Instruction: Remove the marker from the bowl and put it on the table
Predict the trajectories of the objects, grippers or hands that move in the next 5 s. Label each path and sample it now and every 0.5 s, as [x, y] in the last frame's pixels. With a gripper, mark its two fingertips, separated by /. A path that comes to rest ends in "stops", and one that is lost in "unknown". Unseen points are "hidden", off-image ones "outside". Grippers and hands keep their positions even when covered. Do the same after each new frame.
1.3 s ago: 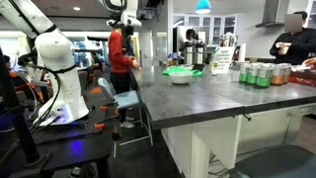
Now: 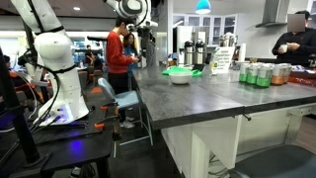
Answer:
gripper: [145, 56]/[143, 54] [164, 58]/[158, 58] [175, 60]/[165, 60] [178, 67]/[167, 67] [182, 72]/[171, 72] [182, 77]/[171, 76] [182, 80]/[172, 79] [180, 81]/[176, 80] [182, 77]/[179, 76] [184, 68]/[182, 68] [191, 69]/[188, 69]

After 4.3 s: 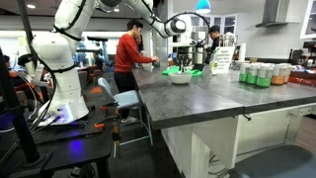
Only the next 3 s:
white marker with black cap: [182, 70] [187, 71] [191, 73] [192, 80] [192, 85] [188, 84] [188, 84]
gripper: [183, 72]/[181, 72] [188, 66]/[186, 66] [192, 75]/[190, 75] [194, 82]/[191, 82] [195, 81]/[193, 81] [200, 73]/[193, 72] [192, 58]/[184, 57]

